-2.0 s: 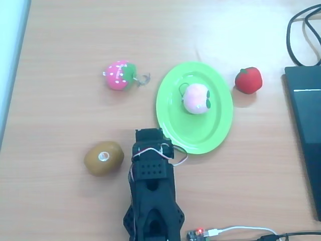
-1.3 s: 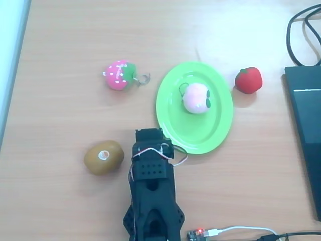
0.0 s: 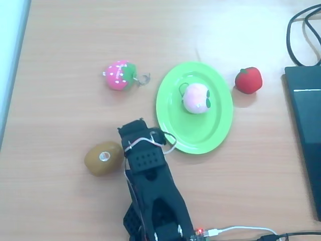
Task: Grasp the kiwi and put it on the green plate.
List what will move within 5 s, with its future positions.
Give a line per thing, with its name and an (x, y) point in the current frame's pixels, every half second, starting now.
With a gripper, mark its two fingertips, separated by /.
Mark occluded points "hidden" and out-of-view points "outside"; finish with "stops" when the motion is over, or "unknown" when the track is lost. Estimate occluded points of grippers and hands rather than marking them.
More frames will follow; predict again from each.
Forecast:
brown kiwi with sticker: (104, 159) (104, 159) (104, 159) (104, 159) (104, 158) (103, 157) (102, 156) (105, 158) (115, 164) (121, 162) (121, 149)
gripper: (136, 143)/(136, 143) (128, 133)/(128, 133) (123, 124)/(123, 123) (124, 131)/(110, 115) (128, 146)/(101, 131) (135, 159)/(104, 148) (134, 161)/(102, 151) (136, 167)/(108, 157) (138, 169)/(114, 160) (137, 165)/(115, 157) (135, 151)/(115, 142)

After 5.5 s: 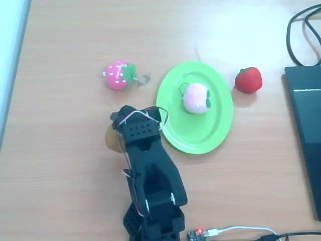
brown kiwi with sticker: (122, 137) (138, 118) (164, 113) (182, 116) (195, 121) (200, 122) (201, 122) (202, 123) (203, 125) stops
gripper: (138, 132)/(119, 121) (153, 115)/(137, 99) (177, 119)/(165, 101) (194, 122)/(185, 102) (207, 130)/(200, 109) (211, 129)/(205, 107) (213, 127)/(206, 103) (214, 130)/(206, 102) (217, 125)/(208, 96) (207, 118)/(202, 100) (168, 108)/(167, 108)

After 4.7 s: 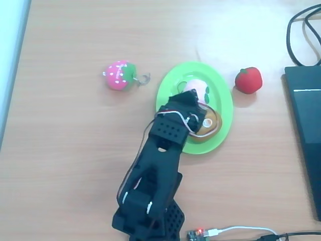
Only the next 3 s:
gripper: (195, 108)/(194, 104) (159, 117)/(159, 117) (157, 144)/(157, 144) (156, 149)/(156, 148) (153, 148)/(153, 148) stops

